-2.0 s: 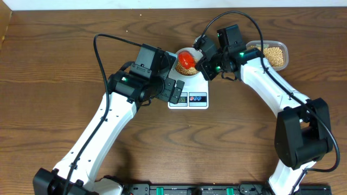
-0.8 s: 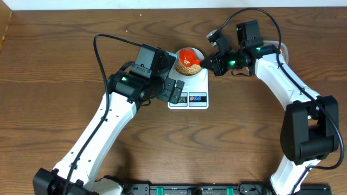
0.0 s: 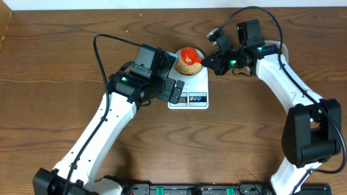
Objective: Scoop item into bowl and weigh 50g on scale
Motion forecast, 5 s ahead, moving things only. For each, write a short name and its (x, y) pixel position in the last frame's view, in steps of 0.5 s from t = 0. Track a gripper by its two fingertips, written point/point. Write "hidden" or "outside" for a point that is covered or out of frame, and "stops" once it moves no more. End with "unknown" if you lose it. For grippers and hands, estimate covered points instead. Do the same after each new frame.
red measuring scoop: (194, 58) (233, 52) (272, 46) (285, 50) hidden (279, 50) (268, 58) (265, 61) stops
robot's right gripper: (202, 62)/(202, 62) (228, 46)/(228, 46) (282, 50)/(282, 50) (285, 56)/(285, 56) (279, 51)/(279, 51) (279, 53)/(279, 53) (257, 60)/(274, 71) (254, 64)/(276, 74) (268, 98)/(300, 99) (283, 109)/(319, 113) (274, 104)/(307, 106)

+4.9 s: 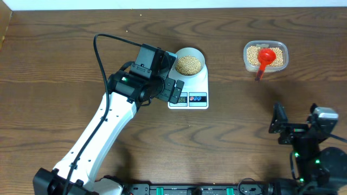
robot's left gripper: (160, 78)/(183, 88) (160, 78)/(183, 88) (160, 78)/(183, 88) (160, 78)/(183, 88) (160, 78)/(183, 88) (160, 78)/(183, 88) (160, 78)/(183, 88) (157, 75)/(181, 86) (122, 64)/(152, 73) (103, 88)/(134, 94) (104, 102)/(133, 107)
robot's right gripper: (276, 103)/(310, 105) (266, 107)/(297, 108) stops

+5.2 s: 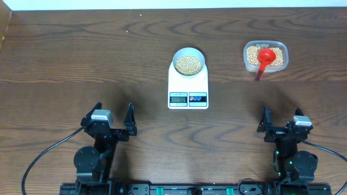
robot's left gripper: (104, 104)/(133, 108) (102, 108)/(131, 112) stops

